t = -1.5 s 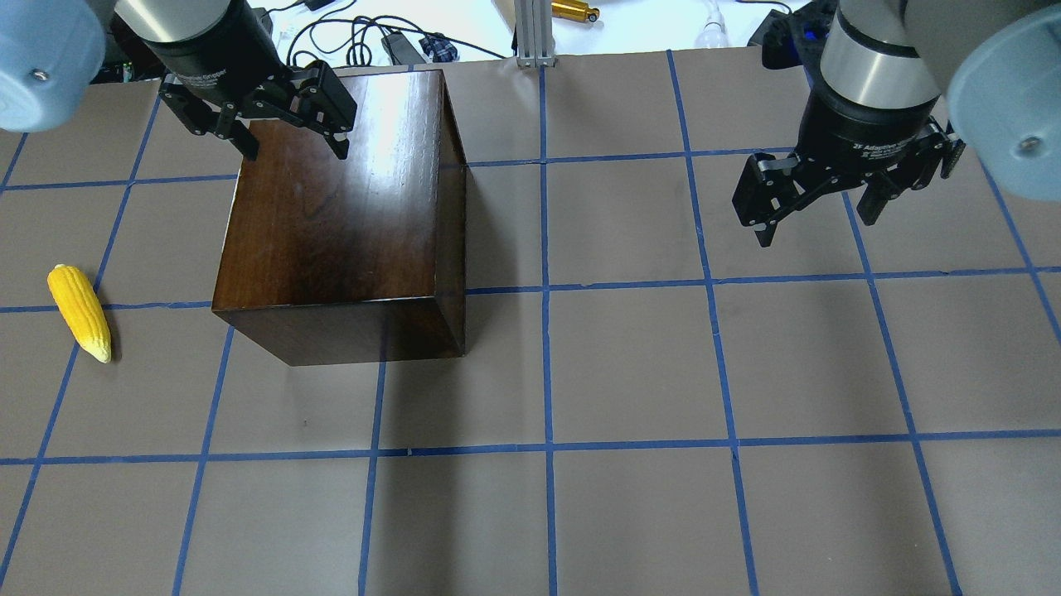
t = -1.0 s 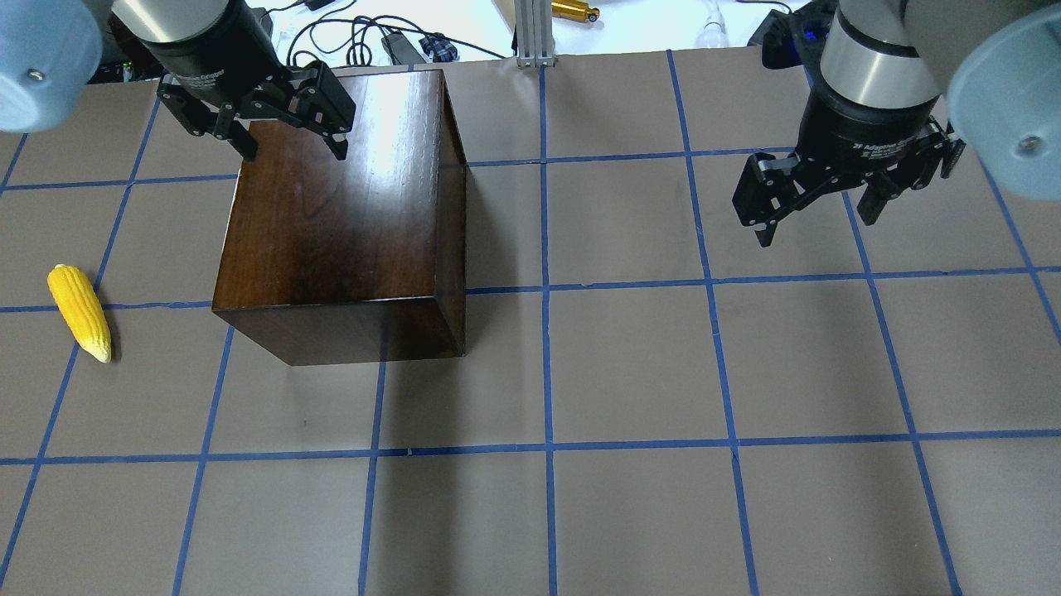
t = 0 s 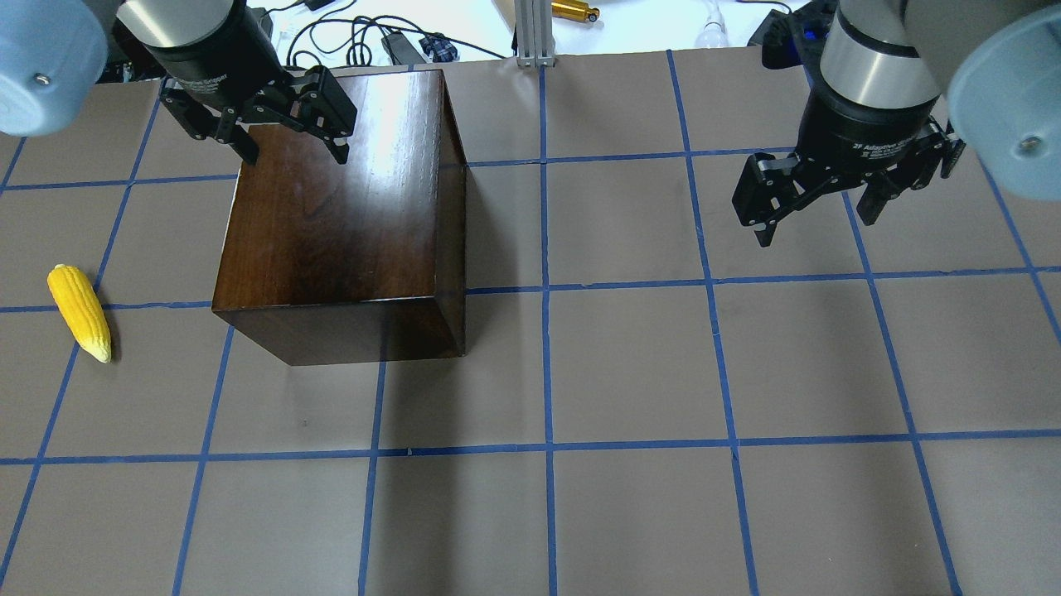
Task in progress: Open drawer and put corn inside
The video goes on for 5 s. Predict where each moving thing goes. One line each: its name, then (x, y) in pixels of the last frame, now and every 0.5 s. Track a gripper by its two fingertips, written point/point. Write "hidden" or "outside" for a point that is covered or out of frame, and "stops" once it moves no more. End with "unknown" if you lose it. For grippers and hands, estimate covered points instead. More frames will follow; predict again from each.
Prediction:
robot's left gripper: (259, 158)/(342, 156) (260, 160)/(342, 158) (242, 158)/(325, 156) (118, 162)/(199, 150) (33, 193)/(107, 180) (66, 214)/(124, 203) (130, 227)/(174, 213) (165, 241)/(204, 225) (187, 235)/(225, 218) (199, 237)/(238, 221) (207, 240)/(245, 224)

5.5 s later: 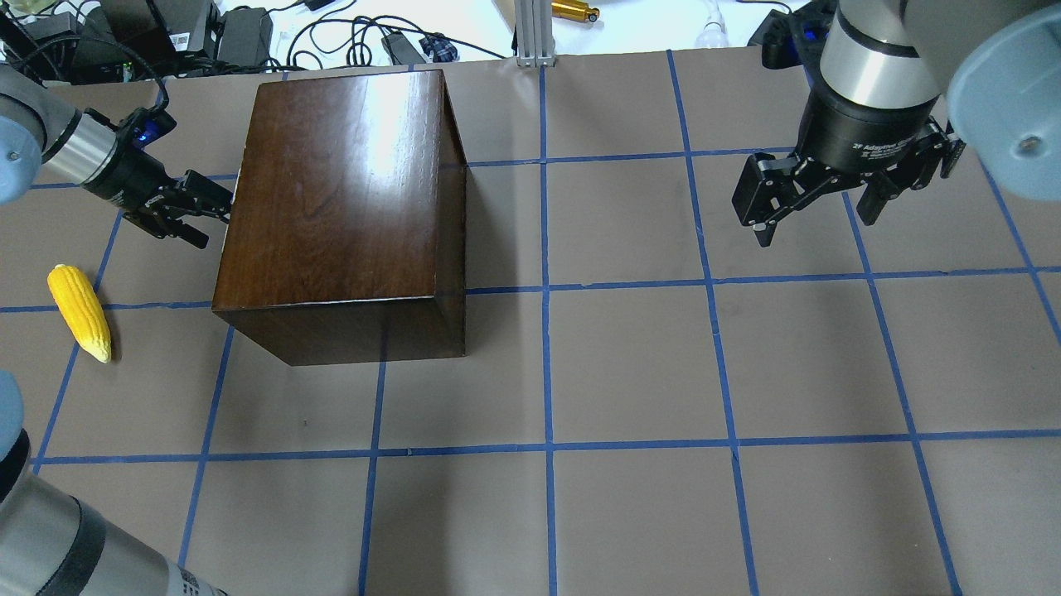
wooden drawer with pale interior: hidden hidden (298, 217) (290, 217) (279, 218) (266, 219) (252, 220) (239, 221) (232, 222) (224, 222) (217, 223)
robot's left gripper: (209, 243)/(247, 227) (206, 242)/(245, 228) (203, 242)/(242, 228) (196, 244)/(236, 231) (188, 247)/(227, 233) (174, 250)/(214, 236) (157, 257)/(198, 242) (145, 260)/(186, 245) (137, 262)/(179, 247) (127, 265)/(170, 251) (121, 266)/(164, 252)

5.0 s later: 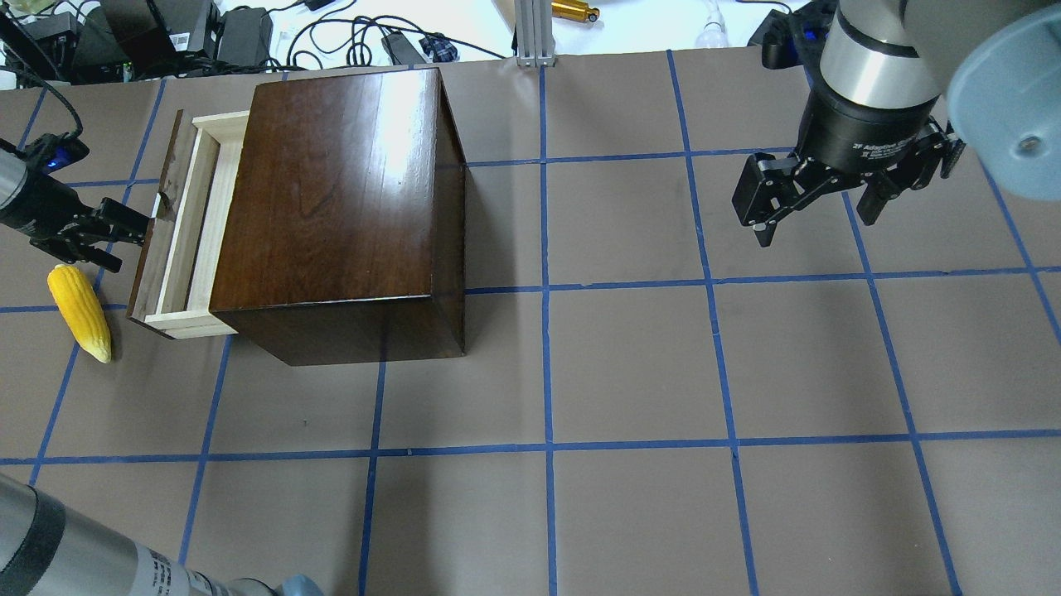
robot's left gripper: (121, 267)/(164, 252) (113, 270)/(156, 255) (105, 268)/(148, 254) (84, 253)/(131, 240) (26, 263)/(79, 252) outside/(46, 275) (17, 297)/(70, 288) (35, 301)/(87, 289) (45, 306)/(97, 295) (50, 309)/(102, 298) (62, 307)/(94, 300)

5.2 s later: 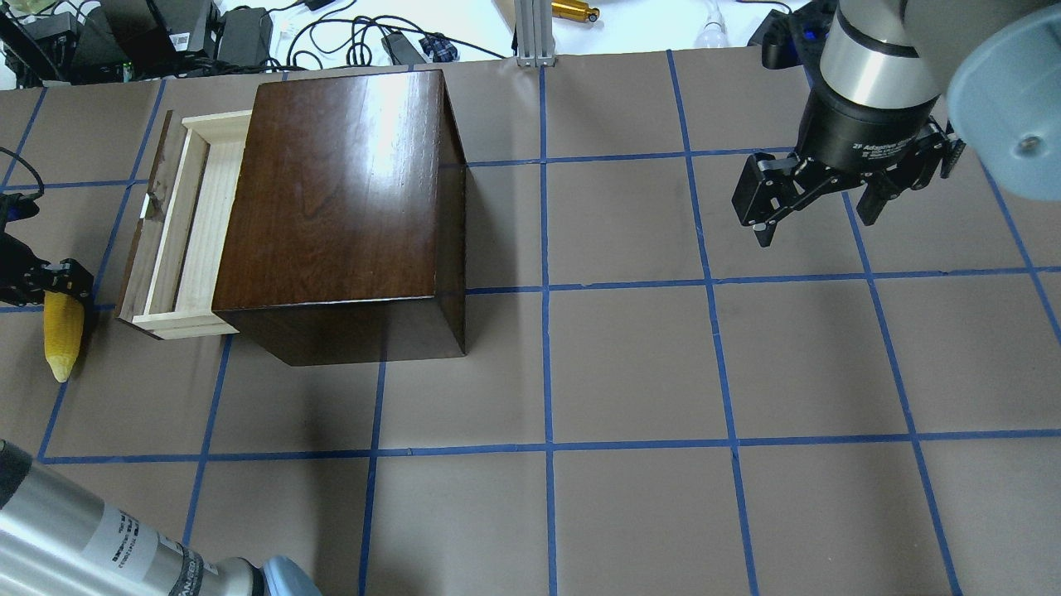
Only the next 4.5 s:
yellow corn cob: (63, 328) (53, 320) (20, 279) (27, 233) (91, 224) (154, 216) (204, 209) stops
robot's left gripper: (66, 306)/(90, 301) (62, 302)/(86, 297) (37, 270)/(45, 269) (59, 208)/(63, 208) (153, 171)/(157, 170) (187, 176)/(198, 175) (155, 162)/(208, 158) (167, 152)/(237, 146) (225, 186)/(303, 176) (230, 196)/(314, 186)

